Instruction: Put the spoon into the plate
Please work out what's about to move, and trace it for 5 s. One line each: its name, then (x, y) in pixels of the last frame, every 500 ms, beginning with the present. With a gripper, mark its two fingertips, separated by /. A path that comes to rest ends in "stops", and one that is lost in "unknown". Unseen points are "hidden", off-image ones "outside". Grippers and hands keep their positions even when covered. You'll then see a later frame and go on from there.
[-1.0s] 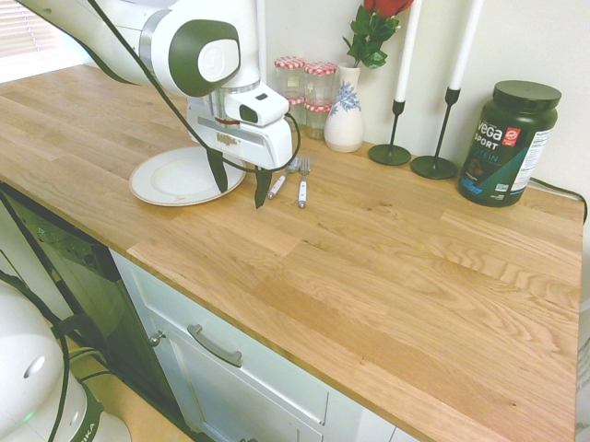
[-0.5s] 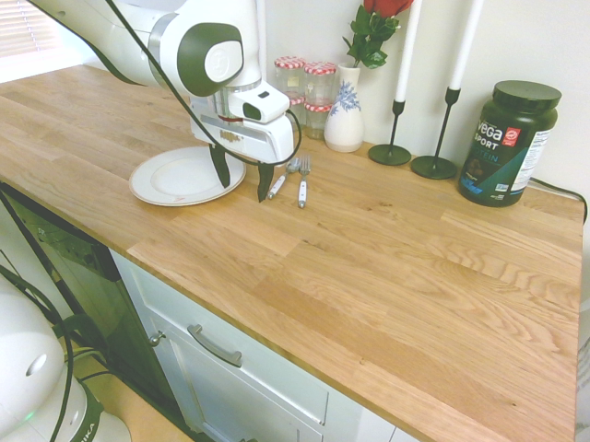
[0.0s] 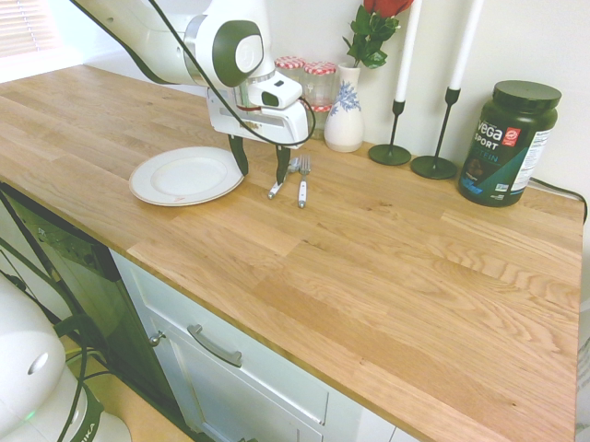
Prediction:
spoon with white handle: (284, 178) (284, 178) (283, 178) (279, 177) (276, 176) (244, 148) (207, 154) (182, 171) (179, 177) stops
robot gripper with black fingers: (245, 175)/(279, 185) (251, 180)/(282, 190) (254, 183)/(278, 192) (260, 185)/(272, 189) (262, 183)/(269, 186) (228, 156)/(235, 159) (189, 163)/(196, 166) (164, 179)/(171, 183) (161, 186)/(169, 190) (160, 186)/(168, 189) (160, 177)/(170, 180)

